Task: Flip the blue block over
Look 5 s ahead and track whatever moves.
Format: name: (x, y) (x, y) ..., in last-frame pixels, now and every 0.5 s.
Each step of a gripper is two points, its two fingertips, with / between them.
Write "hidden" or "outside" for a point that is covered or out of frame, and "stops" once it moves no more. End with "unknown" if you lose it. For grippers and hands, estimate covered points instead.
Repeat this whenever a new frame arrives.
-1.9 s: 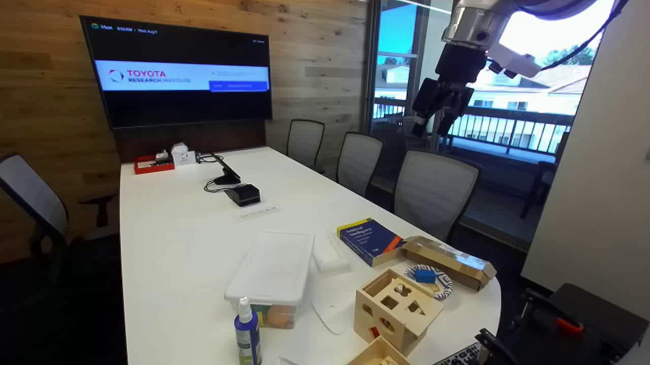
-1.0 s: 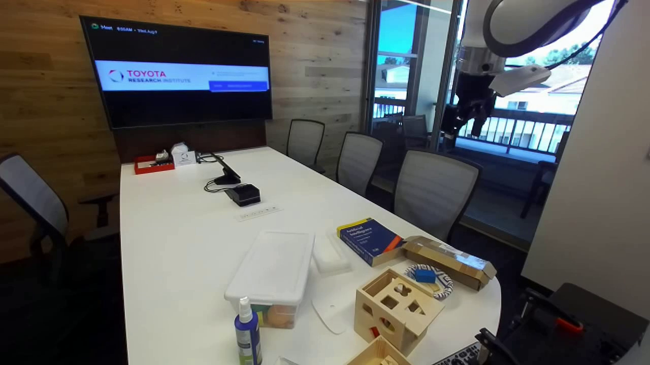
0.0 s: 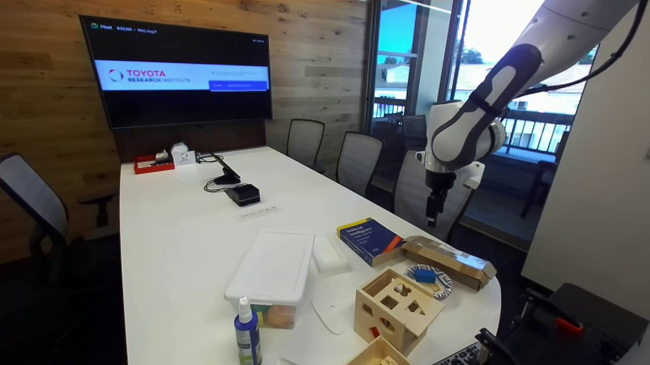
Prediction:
blue block: (425, 276) (425, 276) (425, 276) (425, 276) (425, 276) (425, 276) (424, 277) (424, 277) (440, 267) (449, 256) (445, 259)
gripper: (438, 211)/(432, 225) (444, 242)/(439, 257) (440, 254)/(434, 269) (433, 256)/(428, 270) (429, 264)/(424, 278) (429, 267)/(423, 281) (429, 276)/(424, 289) (427, 277)/(425, 282) (443, 267)/(441, 273) (454, 253)/(453, 258) (446, 257)/(447, 263)

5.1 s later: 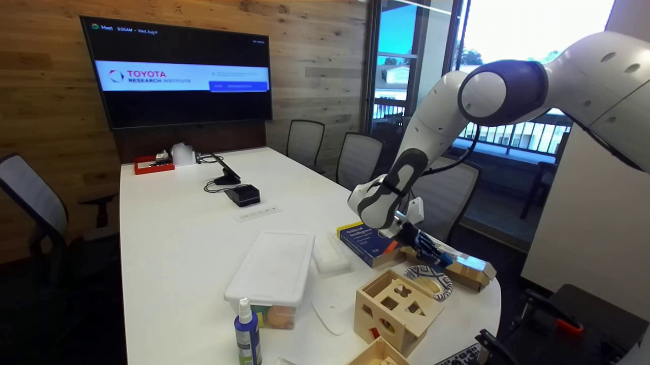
blue block: (444, 261) (442, 264) (441, 267) (439, 270) (437, 272) (436, 273) (436, 275) (435, 276) (430, 280) stops
gripper: (444, 259)/(445, 265) (442, 263)/(443, 269) (441, 266)/(443, 272) (440, 269)/(442, 276) (438, 268)/(441, 274) (437, 270)/(440, 276) (437, 270)/(440, 277) (435, 267)/(440, 279) (431, 264)/(438, 282) (424, 261)/(428, 279) (416, 232)/(415, 249)

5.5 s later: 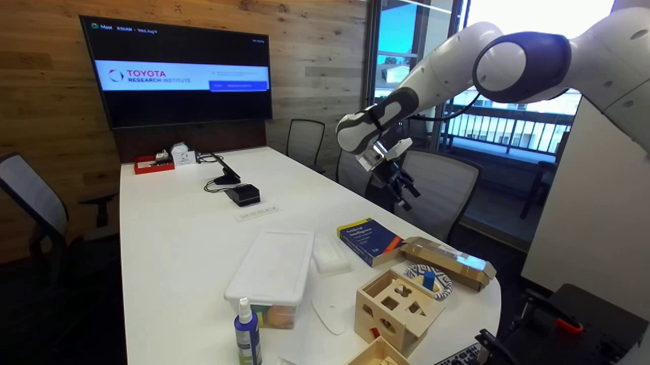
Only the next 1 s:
gripper: (417, 198)/(409, 211) (424, 178)/(409, 185) (425, 173)/(405, 179)

